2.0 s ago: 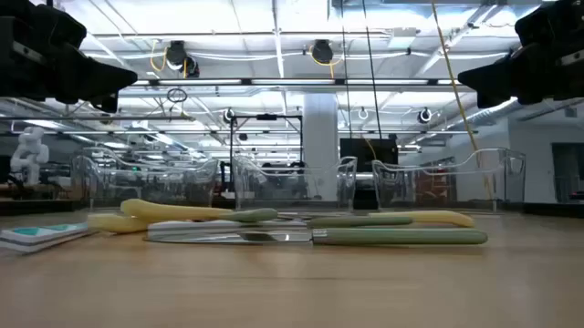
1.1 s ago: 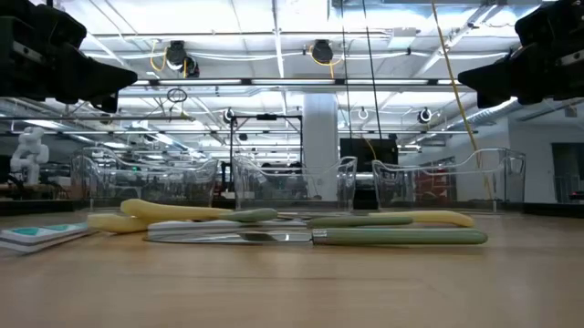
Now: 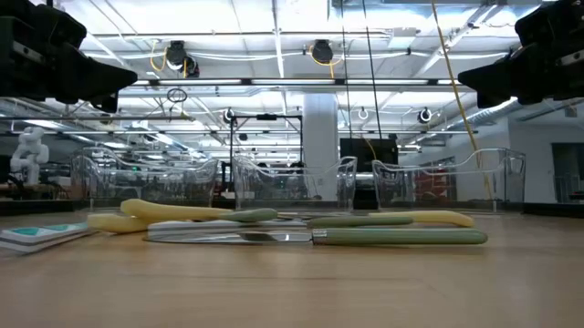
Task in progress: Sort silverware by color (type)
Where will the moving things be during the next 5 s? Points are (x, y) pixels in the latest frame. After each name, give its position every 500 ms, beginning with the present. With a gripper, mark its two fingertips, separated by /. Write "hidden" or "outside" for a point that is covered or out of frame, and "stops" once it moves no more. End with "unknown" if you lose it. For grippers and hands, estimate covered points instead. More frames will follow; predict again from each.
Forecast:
robot's left gripper: (135, 78)/(135, 78) (135, 78)/(135, 78) (135, 78)/(135, 78) (135, 78)/(135, 78) (135, 78)/(135, 78) (135, 77)/(135, 77) (135, 76)/(135, 76) (133, 64)/(133, 64) (134, 1)/(134, 1) (149, 25)/(148, 25) (179, 38)/(179, 37)
robot's right gripper: (458, 100)/(458, 100) (458, 100)/(458, 100) (458, 100)/(458, 100) (458, 99)/(458, 99) (453, 23)/(453, 23) outside (404, 28)/(404, 28) (399, 97)/(399, 97) (406, 134)/(406, 134) (420, 154)/(418, 154) (425, 192)/(418, 190)

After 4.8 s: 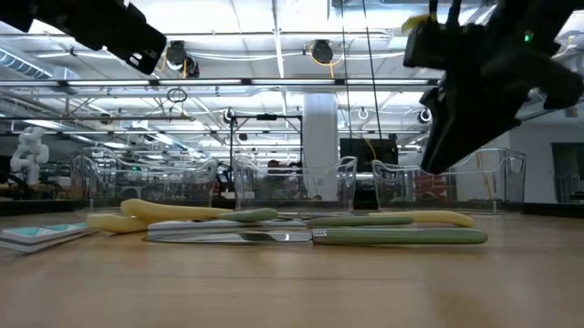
yellow-handled knife: (383, 218) (383, 218) (383, 218) (386, 218) (388, 199) (383, 121) (371, 48) (370, 26) (371, 14) (370, 9) (357, 26)
robot's left gripper: (166, 39)/(166, 38) (194, 53)/(186, 47) (200, 49)/(188, 37) (200, 49)/(188, 37) (200, 50)/(188, 38) (200, 50)/(188, 37) (207, 30)/(195, 18) (210, 28)/(199, 17) (217, 36)/(208, 27) (219, 32)/(210, 22) (217, 39)/(208, 29)
robot's right gripper: (426, 181)/(420, 179) (420, 193)/(411, 190) (424, 227)/(414, 218) (436, 250)/(431, 246) (432, 224)/(427, 221) (415, 140)/(411, 140) (392, 69)/(391, 70) (380, 35)/(380, 34) (378, 26)/(378, 24) (376, 27)/(378, 26) (373, 33)/(376, 33)

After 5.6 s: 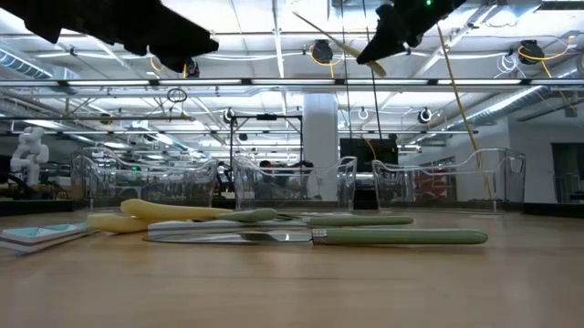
yellow-handled knife: (342, 46) (338, 67) (300, 88) (294, 129) (298, 141) (300, 147) (303, 206) stops
robot's left gripper: (218, 48)/(209, 39) (231, 61)/(223, 53) (236, 59)/(229, 52) (233, 69)/(225, 63) (233, 71)/(225, 63) (233, 71)/(225, 63) (233, 71)/(225, 63) (216, 112)/(210, 108) (205, 143)/(193, 142) (192, 148)/(179, 135) (167, 150)/(150, 138)
robot's right gripper: (358, 65)/(360, 65) (360, 92)/(362, 91) (308, 102)/(311, 100) (313, 143)/(315, 140) (316, 149)/(318, 146) (318, 152)/(320, 149) (318, 152)/(320, 148) (320, 113)/(321, 114) (363, 140)/(357, 140) stops

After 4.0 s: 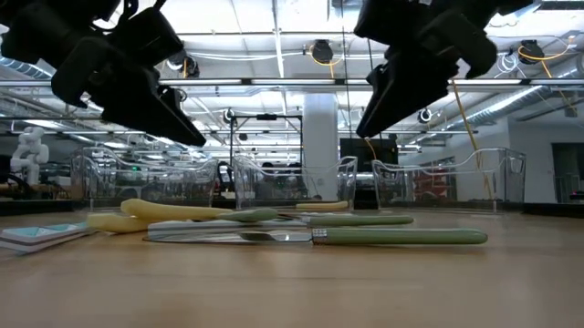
yellow-handled knife: (215, 213) (215, 213) (215, 213) (219, 213) (227, 212) (239, 210) (256, 208) (276, 120) hidden hidden hidden
yellow-handled utensil: (164, 223) (164, 223) (164, 223) (165, 223) (168, 223) (166, 222) (155, 221) (151, 221) stops
white and teal patterned utensil: (47, 236) (47, 236) (47, 236) (48, 236) (49, 235) (44, 234) (30, 231) (26, 231) stops
robot's left gripper: (205, 143)/(193, 142) (192, 148)/(179, 135) (167, 150)/(150, 138) (174, 194)/(161, 193) (185, 216)/(180, 216) (185, 226)/(182, 229) (182, 229)/(180, 231) (211, 148)/(210, 148) (214, 5)/(215, 3) outside outside
robot's right gripper: (363, 140)/(357, 140) (361, 138)/(356, 139) (360, 137)/(354, 138) (360, 137)/(355, 138) (360, 137)/(354, 138) (360, 137)/(354, 138) (360, 137)/(354, 138) (347, 36)/(344, 43) outside/(378, 1) outside outside

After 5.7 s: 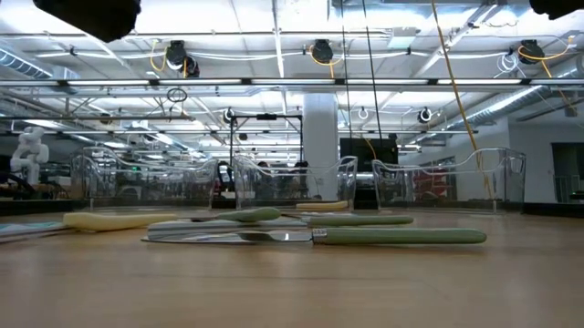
yellow-handled knife: hidden hidden hidden hidden hidden (346, 29) (352, 52) (358, 74) (361, 87) (354, 89) (352, 82)
robot's left gripper: outside outside outside outside outside outside (284, 10)/outside (297, 37)/(300, 13) (298, 34)/(299, 23) (298, 26)/(298, 25) (298, 20)/(298, 20)
robot's right gripper: outside outside outside outside (321, 10)/(322, 14) (344, 61)/(345, 65) (373, 97)/(372, 100) (377, 131)/(376, 133) (375, 131)/(373, 133) (367, 134)/(366, 135) (364, 124)/(363, 125)

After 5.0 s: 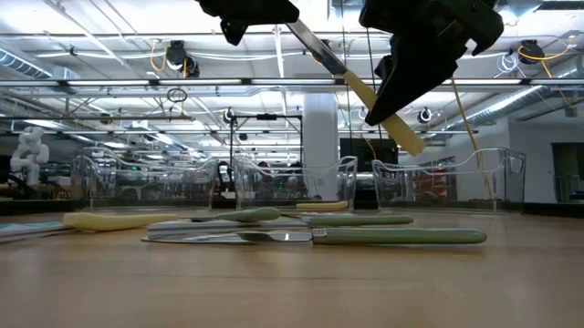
yellow-handled knife: (352, 82) (351, 83) (365, 7) hidden hidden hidden hidden hidden hidden hidden (306, 98)
robot's left gripper: (298, 20)/(298, 20) (291, 13)/(291, 13) outside outside outside outside outside outside outside (197, 73)/(195, 64) (185, 138)/(179, 141)
robot's right gripper: (364, 124)/(363, 125) (363, 114)/(360, 119) (361, 0)/(358, 14) outside outside outside outside outside outside (339, 27)/(341, 30) (333, 90)/(335, 92)

